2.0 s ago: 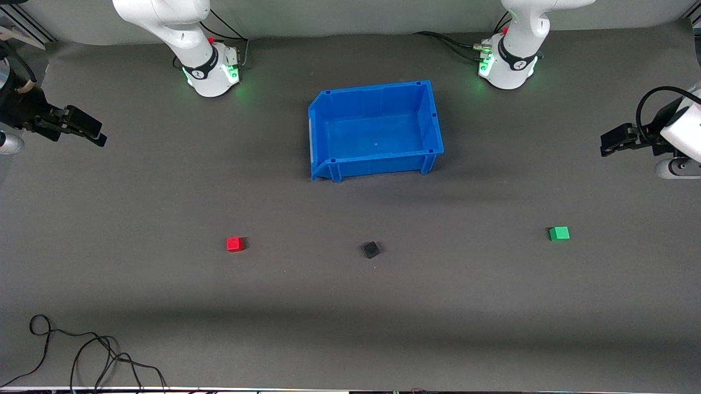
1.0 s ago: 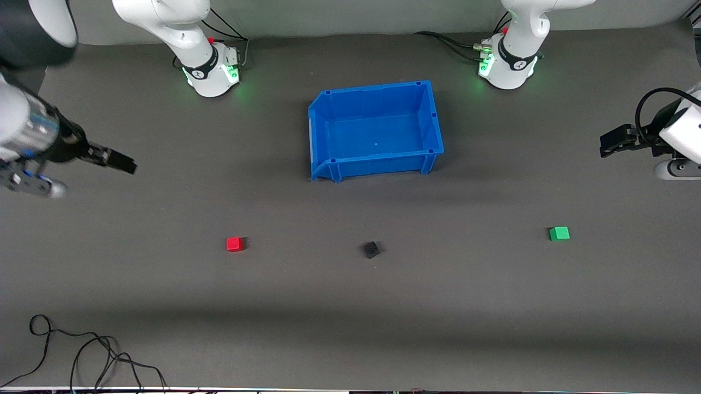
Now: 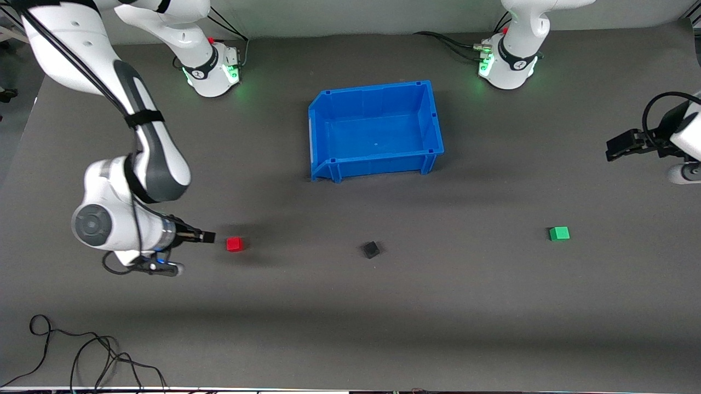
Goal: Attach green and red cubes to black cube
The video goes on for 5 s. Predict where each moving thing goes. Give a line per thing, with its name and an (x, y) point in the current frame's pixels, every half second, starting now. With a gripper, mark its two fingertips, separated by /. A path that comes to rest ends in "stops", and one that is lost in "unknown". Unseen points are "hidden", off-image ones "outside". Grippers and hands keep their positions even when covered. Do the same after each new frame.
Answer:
red cube: (233, 244) (235, 244) (236, 244) (240, 244) (254, 245) (268, 246) (294, 251) (324, 256) (354, 262) (357, 257) (361, 252)
green cube: (560, 233) (560, 233) (560, 233) (560, 233) (560, 233) (560, 233) (559, 234) (558, 236) (558, 238) (510, 239) (463, 241)
robot's left gripper: (610, 157)/(657, 153) (621, 169)/(657, 144) (636, 198)/(644, 158) (629, 219)/(626, 183) (593, 231)/(589, 200) (574, 244)/(570, 216) (565, 249)/(561, 222) (563, 245)/(561, 229) (562, 245)/(560, 234) (517, 252)/(515, 241) (464, 247)/(463, 236)
robot's right gripper: (183, 233)/(211, 237) (211, 242)/(238, 244) (222, 248)/(243, 250) (234, 250)/(245, 252) (242, 249)/(252, 257) (260, 245)/(266, 256) (299, 244)/(302, 256) (326, 255)/(327, 267) (351, 259)/(351, 271) (356, 256)/(357, 268) (359, 247)/(360, 259)

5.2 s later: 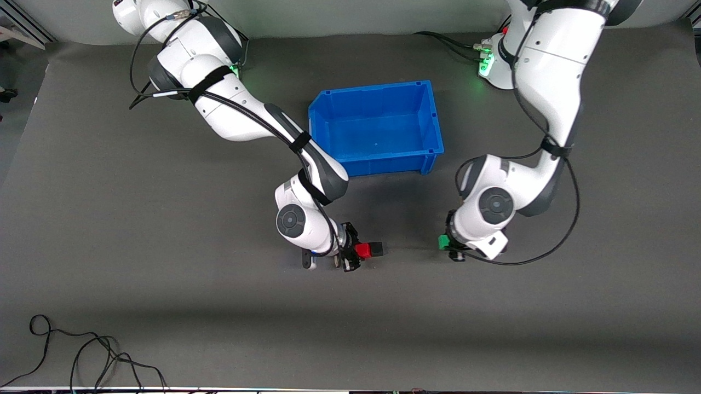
red cube: (363, 251) (364, 251) (366, 249) (371, 249) (373, 248) (377, 248) stops
black cube: (376, 250) (377, 251) (380, 249) (384, 248) (387, 248) stops
green cube: (445, 242) (419, 245) (409, 253) (403, 252) stops
robot's left gripper: (448, 248)/(447, 237) (423, 251)/(422, 240) (413, 260)/(413, 249) (404, 260)/(404, 249) (403, 259)/(403, 247) (405, 256)/(405, 245) (408, 258)/(409, 239) (435, 268)/(437, 237) (516, 257)/(529, 222) (618, 208)/(648, 175) (634, 188)/(672, 161)
robot's right gripper: (361, 247)/(362, 259) (362, 247)/(363, 259) (365, 246)/(365, 258) (372, 244)/(372, 256) (373, 244)/(374, 256) (374, 241)/(374, 263) (361, 253)/(360, 284) (331, 258)/(330, 291) (293, 248)/(301, 280) (224, 210)/(244, 239) (151, 167)/(183, 184)

